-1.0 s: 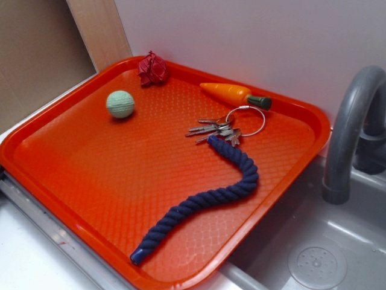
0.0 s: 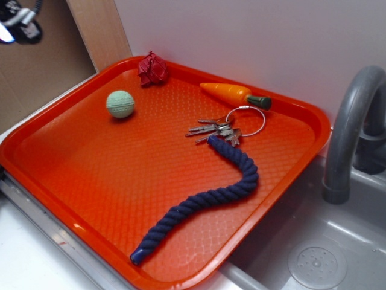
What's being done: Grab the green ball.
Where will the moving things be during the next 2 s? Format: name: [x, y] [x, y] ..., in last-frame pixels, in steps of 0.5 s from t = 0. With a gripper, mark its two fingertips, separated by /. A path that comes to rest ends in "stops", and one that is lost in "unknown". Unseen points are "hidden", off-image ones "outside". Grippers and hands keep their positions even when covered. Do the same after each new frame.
green ball: [120, 105] [120, 105] [120, 105] [96, 85] [71, 66]
robot's right gripper: [10, 40]/[34, 41] [82, 83]/[103, 84] [109, 106]/[131, 112] [118, 111]/[138, 117] [90, 88]/[104, 95]

